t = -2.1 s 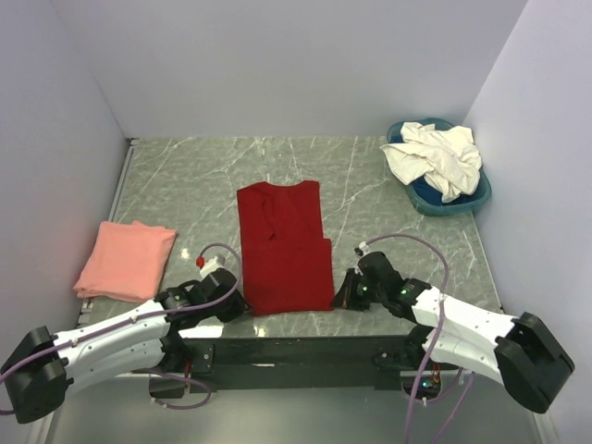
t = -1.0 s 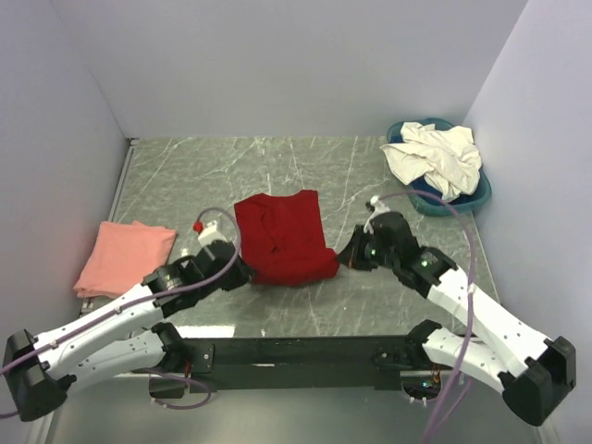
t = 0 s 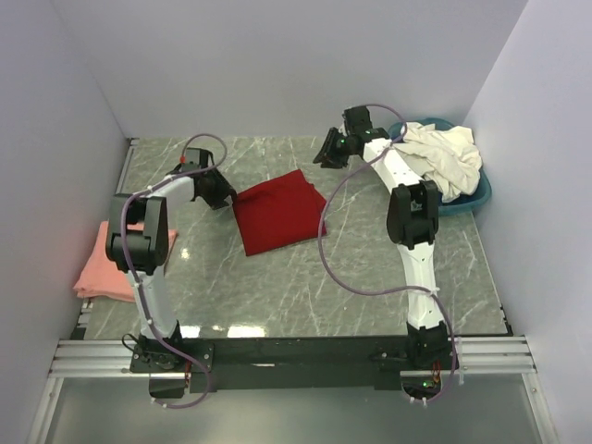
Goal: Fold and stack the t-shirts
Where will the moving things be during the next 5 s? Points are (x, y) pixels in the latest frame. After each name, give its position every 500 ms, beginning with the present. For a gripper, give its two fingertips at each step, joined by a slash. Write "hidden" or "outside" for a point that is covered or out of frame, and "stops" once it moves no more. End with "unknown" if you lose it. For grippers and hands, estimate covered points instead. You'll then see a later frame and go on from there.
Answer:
dark red t-shirt: (279, 213) (279, 213) (279, 213) (279, 213) (279, 213) (279, 213) (282, 219) (288, 242) (291, 260) stops
robot's left gripper: (229, 203)/(237, 195) (230, 211)/(244, 197) (229, 198)/(242, 186) (232, 198)/(240, 192) (235, 197)/(241, 192) (240, 193)/(240, 193) (245, 192)/(245, 192) (265, 275)/(265, 275) (257, 318)/(267, 312) (247, 276)/(260, 268) (248, 269)/(259, 264)
robot's right gripper: (314, 162)/(320, 165) (331, 184)/(339, 187) (320, 179)/(328, 181) (304, 166)/(311, 169) (293, 169)/(300, 173) (293, 171)/(293, 171) (315, 175)/(315, 175) (341, 265)/(341, 265) (347, 301)/(353, 303) (342, 270)/(351, 272) (340, 259)/(348, 262)

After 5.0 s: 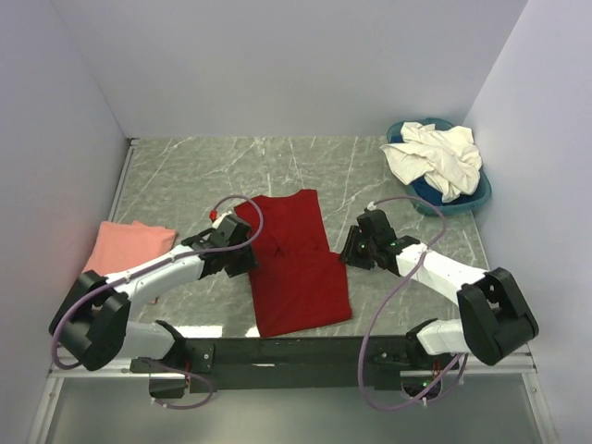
robot's left gripper: (247, 269)/(258, 264) (256, 269)/(258, 268) (258, 268)/(258, 268) (258, 266)/(258, 266) (258, 265)/(258, 265) (256, 254)/(256, 254) (247, 257)/(247, 257) stops
robot's right gripper: (340, 259)/(348, 261) (338, 256)/(347, 258) (317, 239)/(325, 240) (302, 248)/(308, 248) (303, 251)/(303, 251) (294, 242)/(294, 242) (283, 250)/(289, 249) (315, 233)/(324, 233) (318, 246)/(321, 246) (330, 246)/(330, 246) (322, 240)/(327, 241)

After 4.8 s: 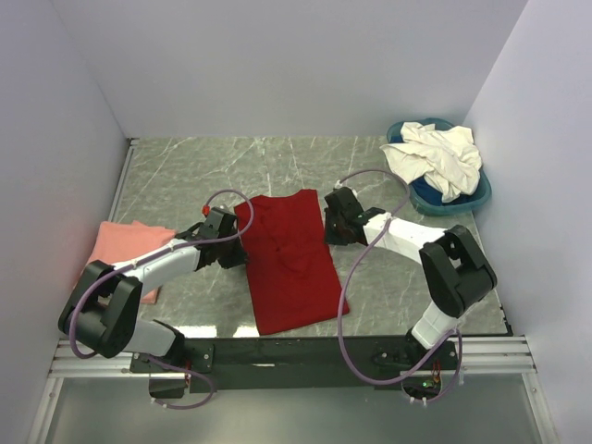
robot's left gripper: (248, 260)/(248, 260) (248, 259)/(248, 259) (248, 259)/(248, 259) (248, 259)/(248, 259) (239, 264)/(253, 258) (245, 274)/(254, 270) (265, 292)/(266, 291) (266, 320)/(268, 320) (256, 328)/(267, 325) (257, 334)/(268, 330) (265, 333)/(265, 333)
robot's right gripper: (325, 240)/(329, 241) (318, 245)/(325, 245) (321, 243)/(321, 243) (328, 242)/(328, 242) (327, 245)/(335, 246) (330, 254)/(337, 256) (326, 276)/(332, 277) (331, 305)/(337, 306) (341, 309)/(349, 311) (340, 311)/(349, 313) (342, 312)/(342, 312)

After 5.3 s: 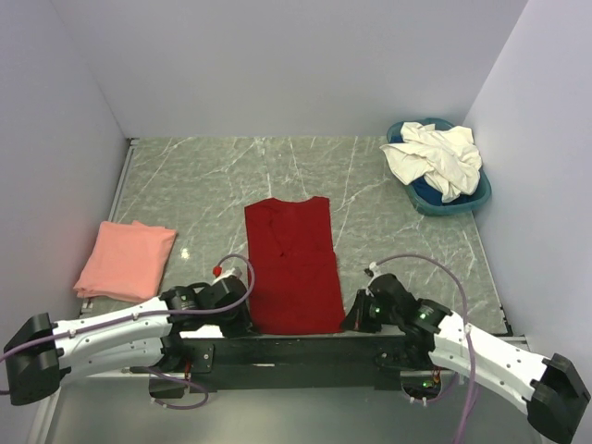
dark red t-shirt: (292, 267) (295, 265) (296, 248) (296, 238) (293, 228) (294, 219) (301, 215) (303, 215) (304, 220) (306, 229) (296, 231)
robot's left gripper: (257, 332)/(257, 332) (254, 321)/(254, 321) (255, 259)/(255, 259) (259, 221)/(259, 221) (255, 201)/(255, 201) (262, 192)/(262, 192) (263, 190)/(270, 185) (272, 193)/(281, 189) (311, 224)/(316, 223) (324, 234)/(330, 232) (262, 233)/(273, 226)
robot's right gripper: (341, 327)/(341, 327) (341, 311)/(341, 311) (345, 262)/(345, 262) (339, 224)/(339, 224) (326, 193)/(326, 193) (334, 196)/(334, 196) (344, 191)/(345, 192) (343, 200)/(356, 207) (338, 213)/(351, 218) (331, 210)/(331, 210) (315, 209)/(315, 209)

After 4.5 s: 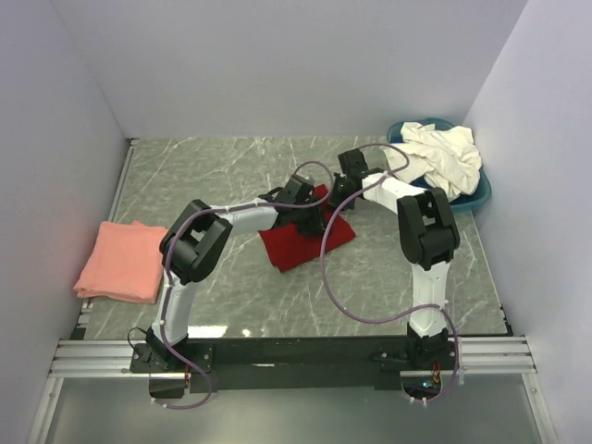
dark red t-shirt: (306, 229) (296, 231) (296, 231) (291, 230) (268, 222) (246, 215) (202, 214) (151, 216) (142, 216) (135, 215) (128, 214)
robot's left gripper: (323, 234)/(330, 232) (259, 236)/(270, 228) (247, 255)/(259, 245) (254, 248)/(263, 240) (264, 244)/(264, 244) (226, 213)/(226, 213) (157, 215)/(157, 215) (121, 211)/(121, 211) (114, 200)/(114, 200) (109, 193)/(109, 193) (104, 194)/(104, 194)
robot's right gripper: (328, 209)/(328, 209) (315, 208)/(315, 208) (313, 208)/(313, 208) (312, 209)/(312, 209) (311, 209)/(312, 210) (314, 199)/(324, 201) (307, 214)/(317, 216) (302, 217)/(312, 219) stops

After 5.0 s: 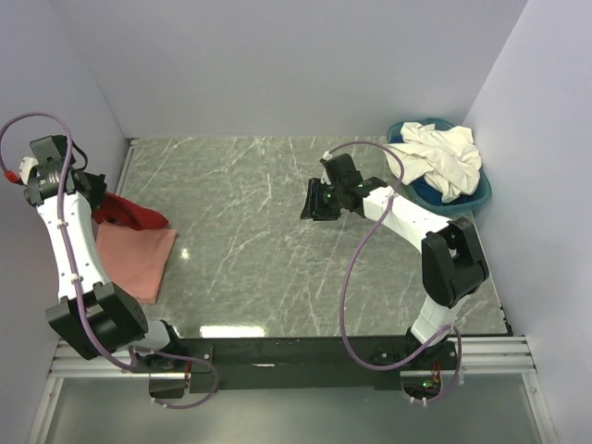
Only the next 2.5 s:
dark red t-shirt: (128, 214) (133, 233) (120, 258) stops
robot's left gripper: (103, 194)/(103, 194) (107, 225)/(107, 225) (107, 282)/(115, 248) (138, 248)/(154, 218) (232, 237)/(259, 221) (251, 243)/(279, 232)
robot's right gripper: (302, 217)/(312, 218) (298, 221)/(309, 221) (291, 229)/(302, 229) (291, 224)/(302, 224) (308, 221)/(320, 221) (334, 236)/(348, 237)

